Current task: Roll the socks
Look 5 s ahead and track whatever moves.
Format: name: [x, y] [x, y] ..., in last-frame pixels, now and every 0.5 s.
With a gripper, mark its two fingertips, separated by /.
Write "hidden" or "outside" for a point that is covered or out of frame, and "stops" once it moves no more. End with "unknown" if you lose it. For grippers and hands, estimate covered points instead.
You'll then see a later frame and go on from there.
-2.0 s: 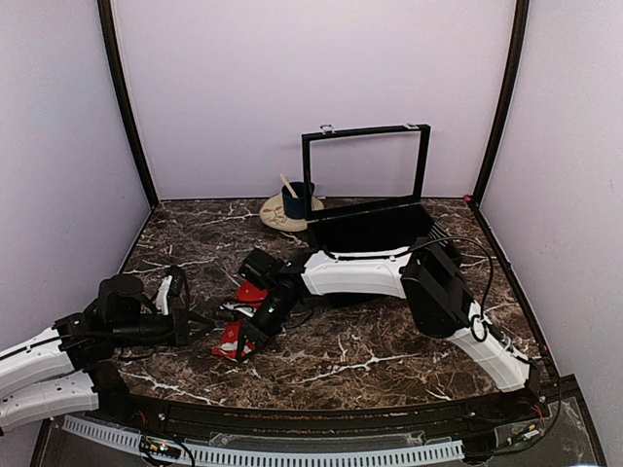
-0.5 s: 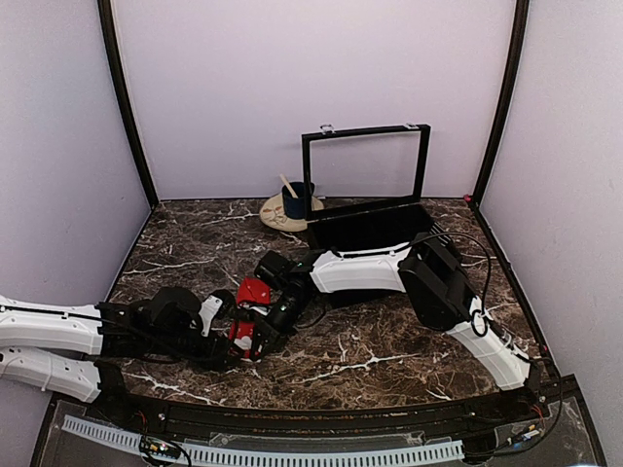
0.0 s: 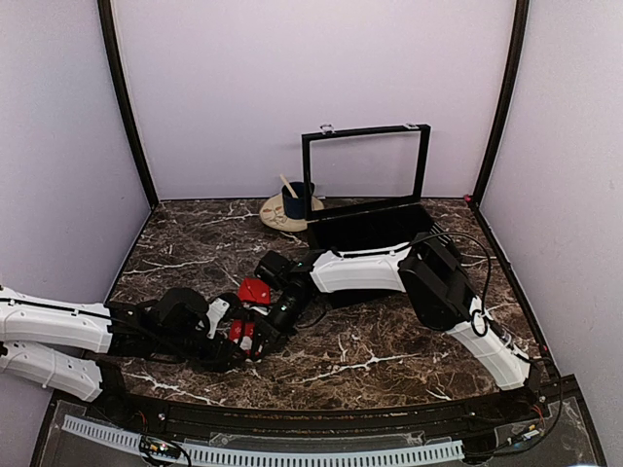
robot's left gripper: [231, 347]/[246, 356] [228, 344]/[244, 353] [229, 349]/[242, 356] [236, 354]/[238, 355] [241, 355]/[241, 355] [240, 348]/[241, 348] [247, 354]/[247, 354] [245, 341]/[245, 341] [242, 339]/[243, 339] [246, 342]/[246, 341] [248, 341]/[248, 340]
robot's right gripper: [254, 358]/[254, 358] [254, 359]/[254, 359] [254, 358]/[254, 358] [257, 357]/[257, 357] [259, 355]/[261, 354] [266, 339]/[272, 338] [287, 333]/[292, 328] [273, 350]/[278, 335] [267, 355]/[268, 334] [262, 348]/[262, 327] [262, 351]/[261, 333]

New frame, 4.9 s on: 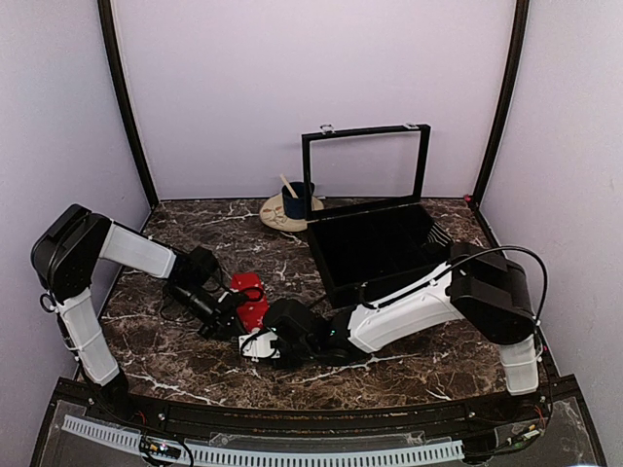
red snowflake socks: [251, 310] [251, 310] [251, 310] [250, 310] [249, 310] [247, 306] [246, 302] [243, 296] [244, 295] [246, 295] [249, 296]
robot's left gripper: [249, 340]/[249, 340] [246, 339]/[246, 339] [240, 332]/[247, 323] [233, 338]/[242, 327] [230, 341]/[240, 329] [234, 336]/[244, 325] [234, 330]/[244, 320] [218, 313]/[228, 305] [224, 313]/[232, 310] [233, 319]/[237, 320] [246, 321]/[252, 324]
robot's right gripper: [262, 351]/[261, 333] [261, 349]/[260, 331] [265, 347]/[264, 329] [267, 347]/[266, 329] [268, 343]/[269, 329] [262, 334]/[263, 326] [264, 329]/[264, 329] [254, 312]/[254, 312] [259, 321]/[259, 321] [263, 320]/[263, 320] [265, 321]/[265, 321]

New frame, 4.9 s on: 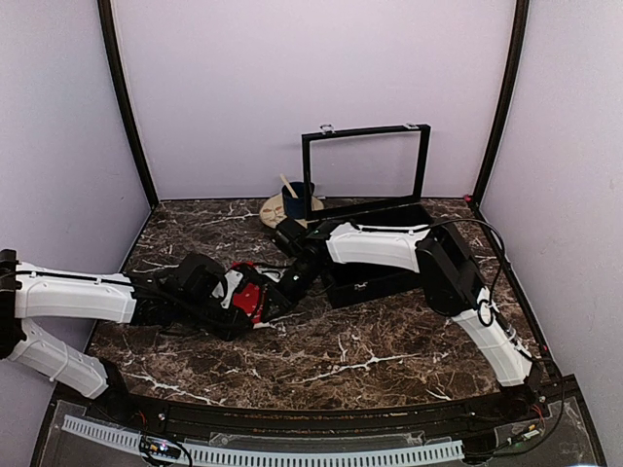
red snowflake socks: [249, 296] [250, 297] [251, 298] [251, 299] [248, 299] [244, 303] [242, 308] [242, 310] stops
robot's left gripper: [245, 322]/[251, 325] [245, 320]/[250, 323] [245, 325]/[250, 327] [251, 327]/[252, 328] [250, 326]/[250, 326] [249, 330]/[249, 330] [253, 337]/[253, 337] [250, 341]/[250, 341] [249, 342]/[249, 342] stops
robot's right gripper: [264, 320]/[264, 320] [267, 321]/[267, 321] [268, 321]/[268, 321] [269, 323]/[275, 321] [277, 310]/[285, 308] [285, 305]/[291, 298] [277, 338]/[280, 322] [271, 337]/[273, 320] [269, 339]/[270, 322] [264, 340]/[264, 325] [262, 337]/[262, 335]

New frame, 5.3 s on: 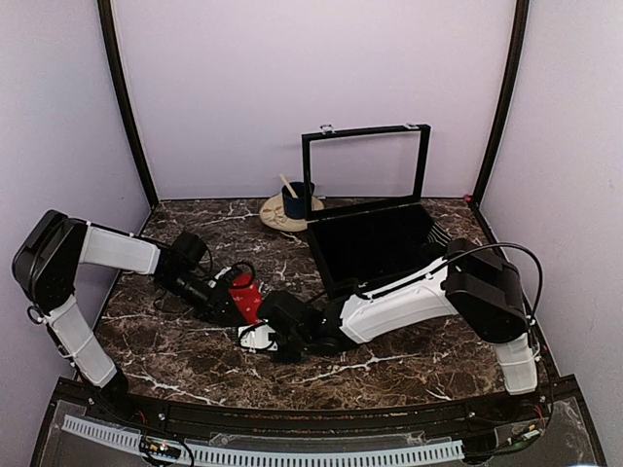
red snowflake socks: [248, 310] [243, 324] [244, 329] [247, 331] [249, 334] [251, 337] stops
robot's left gripper: [242, 323]/[244, 321] [222, 303]/[226, 302] [216, 308]/[219, 307] [229, 337]/[234, 338] [241, 364]/[248, 368] [240, 360]/[251, 365] [246, 364]/[257, 369] [250, 370]/[255, 373] [248, 374]/[249, 374] [248, 375]/[249, 375] [251, 369]/[251, 369]
robot's right gripper: [265, 341]/[265, 339] [258, 355]/[258, 354] [267, 357]/[268, 356] [264, 361]/[264, 359] [263, 364]/[264, 362] [267, 370]/[268, 369] [268, 372]/[269, 371] [269, 372]/[270, 371] [267, 373]/[271, 369] [274, 356]/[278, 353] [296, 342]/[301, 335]

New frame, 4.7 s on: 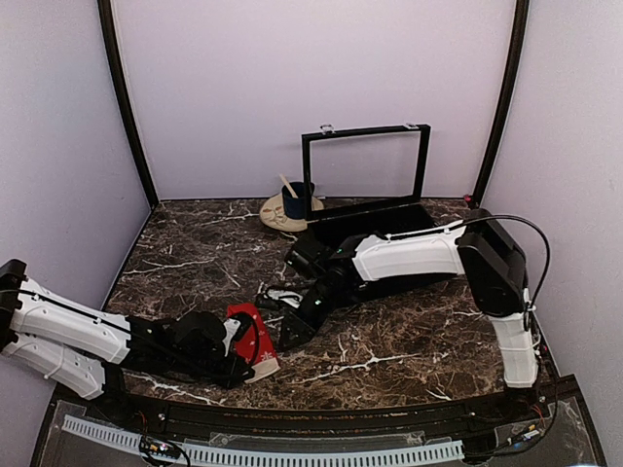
red snowflake socks: [251, 342] [251, 340] [257, 341] [261, 342] [265, 341] [270, 341] [272, 341] [272, 341] [274, 341] stops
robot's left gripper: [252, 372]/[252, 372] [250, 369]/[251, 369] [256, 371]/[256, 371] [259, 374]/[259, 374] [261, 371]/[261, 371] [262, 371]/[263, 371] [261, 369]/[265, 370] [249, 341]/[259, 343] [233, 336]/[243, 339] [245, 345]/[254, 353] [257, 356]/[266, 368]
robot's right gripper: [281, 349]/[286, 344] [300, 350]/[304, 340] [281, 374]/[282, 358] [275, 373]/[274, 356] [277, 379]/[276, 362] [282, 381]/[280, 369] [281, 379]/[281, 377] [281, 377]/[281, 375] [281, 377]/[281, 376] [282, 372]/[283, 372] [284, 371]/[285, 370]

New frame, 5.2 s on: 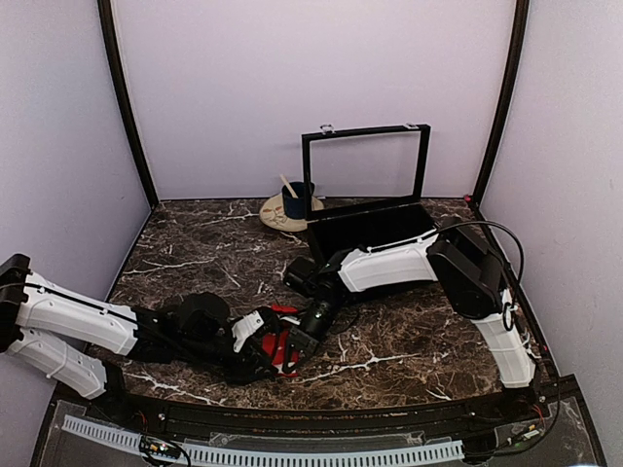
robot's left gripper: [269, 358]/[277, 372] [273, 362]/[280, 378] [272, 366]/[277, 376] [275, 372]/[275, 374] [274, 373]/[275, 374] [273, 372]/[273, 373] [282, 374]/[282, 375] [282, 379]/[282, 379] stops
robot's right gripper: [286, 371]/[287, 370] [288, 372]/[289, 372] [288, 371]/[289, 371] [287, 370]/[289, 369] [291, 368]/[295, 366] [300, 350]/[305, 347] [318, 346]/[323, 339] [308, 373]/[311, 360] [305, 385]/[306, 370] [298, 386]/[298, 371] [297, 384]/[296, 378]

